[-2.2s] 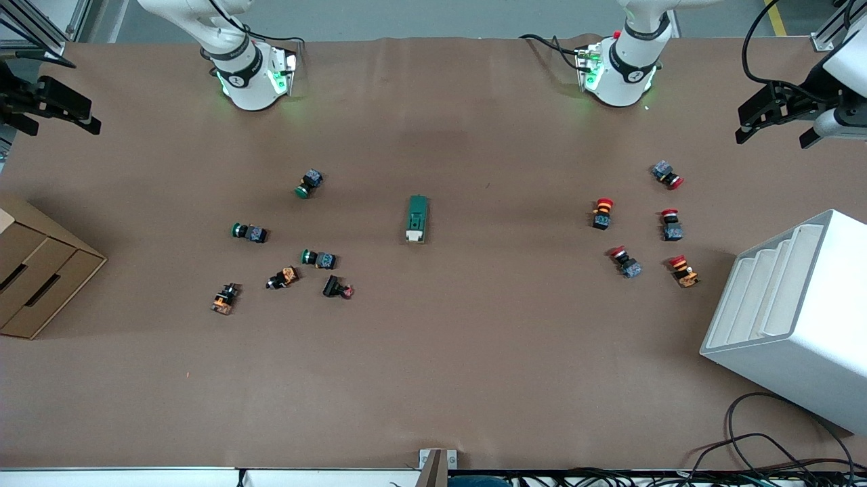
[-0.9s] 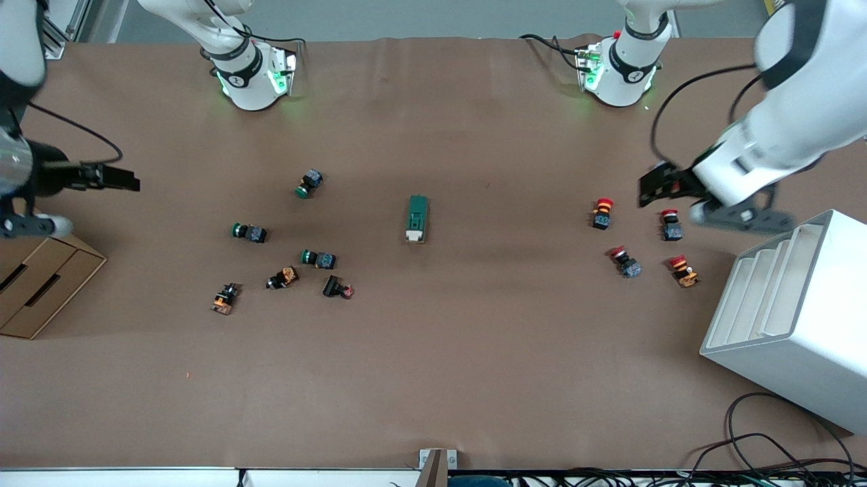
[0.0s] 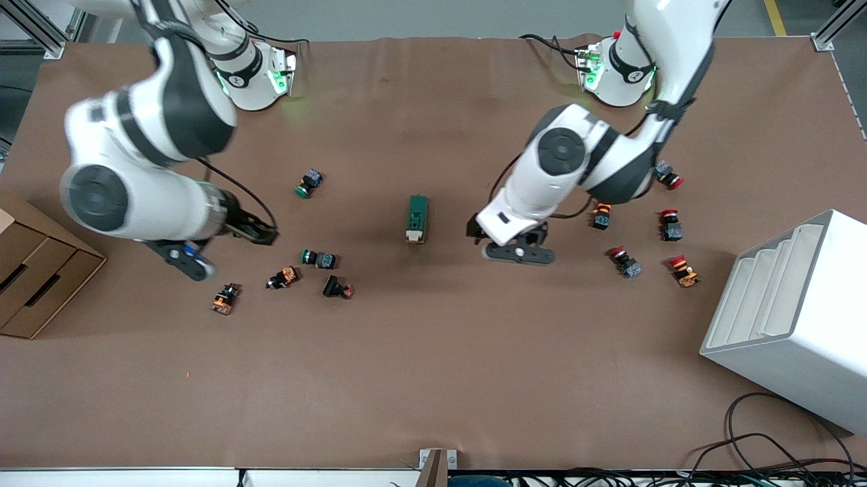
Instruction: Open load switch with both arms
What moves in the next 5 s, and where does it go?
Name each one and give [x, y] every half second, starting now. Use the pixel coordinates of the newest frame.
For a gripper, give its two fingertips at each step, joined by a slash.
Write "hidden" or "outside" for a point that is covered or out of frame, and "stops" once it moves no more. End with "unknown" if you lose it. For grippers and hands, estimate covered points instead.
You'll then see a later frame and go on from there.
robot's left gripper: [477, 241]/[517, 246] [434, 218]/[471, 219] [416, 186]/[450, 183] [405, 182]/[437, 178] [401, 188]/[433, 190] [406, 200]/[438, 202] stops
robot's right gripper: [238, 203]/[275, 229] [305, 218]/[333, 249] [335, 227]/[356, 260] [346, 226]/[363, 260] [367, 226]/[378, 262] [399, 222]/[405, 257] [413, 213]/[417, 247] [409, 199]/[413, 234] [411, 187]/[416, 222] [408, 171]/[415, 206] [405, 166]/[414, 200]

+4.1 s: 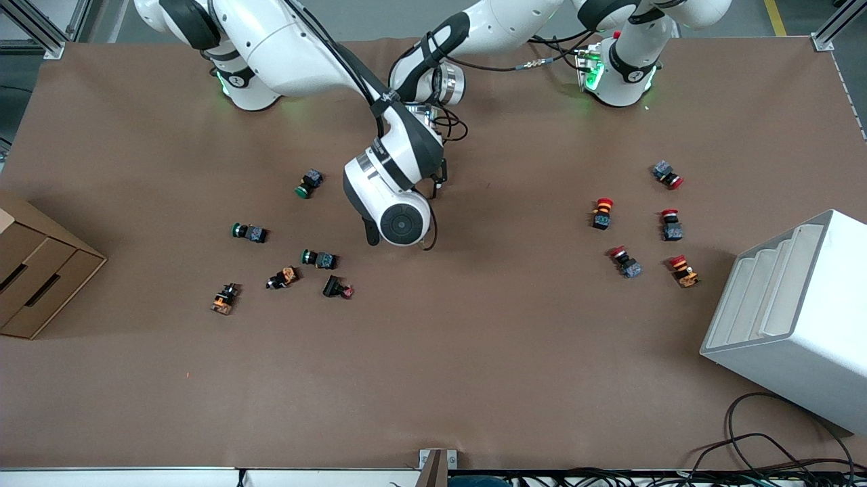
robot's left gripper: [402, 195]/[433, 198] [401, 196]/[433, 199] [402, 199]/[433, 202] [402, 199]/[433, 203] [402, 199]/[433, 203] [409, 206]/[441, 206] [408, 211]/[441, 208] [388, 205]/[422, 198] [384, 208]/[421, 195] [452, 247]/[493, 225] [571, 281]/[616, 258]
robot's right gripper: [411, 185]/[416, 220] [408, 169]/[416, 203] [404, 167]/[413, 200] [401, 169]/[412, 201] [311, 214]/[344, 238] [199, 246]/[244, 253] [106, 243]/[157, 244] [72, 235]/[124, 238] [74, 230]/[126, 233] [61, 217]/[115, 220] [56, 214]/[110, 217]

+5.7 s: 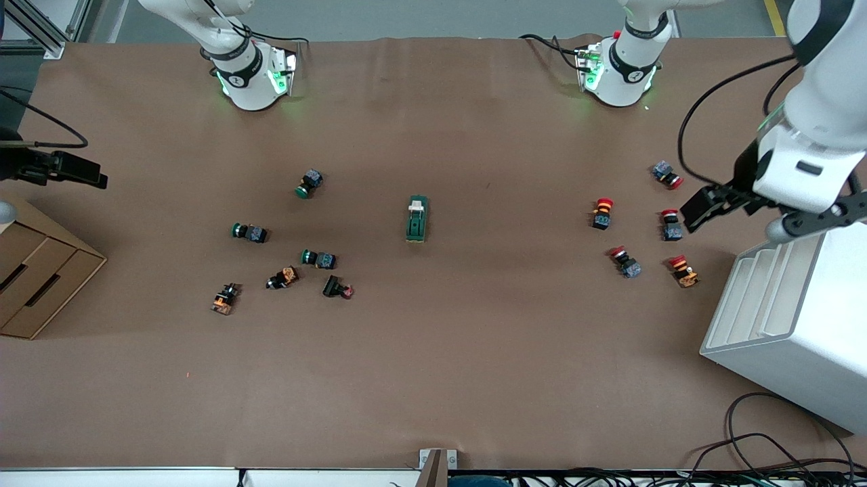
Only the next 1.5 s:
robot's left gripper: [691, 227]/[745, 211] [746, 185]/[804, 178] [740, 156]/[797, 153] [730, 150]/[786, 148]
robot's right gripper: [49, 180]/[105, 183] [30, 158]/[88, 161] [35, 150]/[92, 152] [51, 153]/[108, 153]

